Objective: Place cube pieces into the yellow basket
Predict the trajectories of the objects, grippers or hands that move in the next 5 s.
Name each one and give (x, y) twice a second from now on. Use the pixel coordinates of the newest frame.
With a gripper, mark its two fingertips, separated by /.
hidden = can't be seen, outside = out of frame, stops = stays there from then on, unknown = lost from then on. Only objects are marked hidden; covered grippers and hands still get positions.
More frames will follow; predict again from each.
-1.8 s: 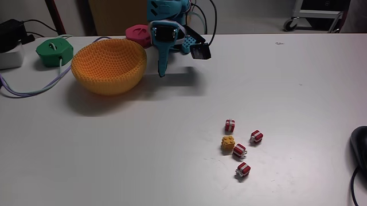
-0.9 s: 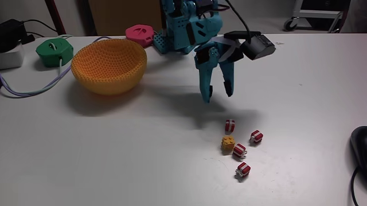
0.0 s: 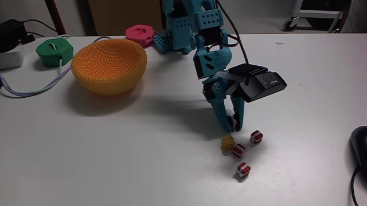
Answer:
red and white gift cube: (234, 124) (194, 107) (154, 91) (114, 75) (112, 76) (112, 76) (112, 76) (115, 75) (117, 74) stops
yellow toy brick: (228, 143) (228, 143) (228, 143) (228, 143) (228, 143) (235, 144) (200, 108) (168, 96) (136, 84) (111, 75) (111, 75)
blue robot gripper: (231, 132)/(239, 130) (190, 109)/(209, 110) (149, 86)/(180, 90) (109, 63)/(150, 70) (209, 129)/(239, 122) (226, 154)/(245, 146) (192, 116)/(206, 112) (172, 100)/(194, 99) (152, 85)/(182, 86) (147, 79)/(181, 82) (200, 112)/(226, 110)

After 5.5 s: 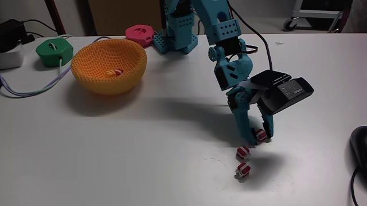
red and white gift cube: (260, 136) (194, 94) (127, 52) hidden hidden hidden hidden hidden hidden hidden hidden
red and white gift cube: (243, 152) (243, 152) (243, 152) (243, 152) (243, 152) (234, 143) (219, 129) (204, 114) (129, 59) (109, 66) (106, 76)
blue robot gripper: (253, 145)/(270, 138) (186, 102)/(202, 98) (119, 58)/(133, 57) (149, 79)/(170, 76) (203, 116)/(232, 109) (218, 129)/(246, 122) (207, 126)/(227, 120) (197, 122)/(208, 119) (119, 63)/(135, 63) (92, 56)/(120, 60) (143, 96)/(174, 96)

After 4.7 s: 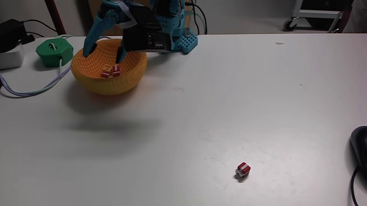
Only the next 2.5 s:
red and white gift cube: (243, 170) (243, 170) (243, 170) (248, 168) (190, 118) (110, 53)
blue robot gripper: (85, 57)/(118, 63) (181, 123)/(212, 119) (223, 161)/(253, 152) (241, 174)/(259, 168) (184, 124)/(196, 123) (103, 57)/(115, 59)

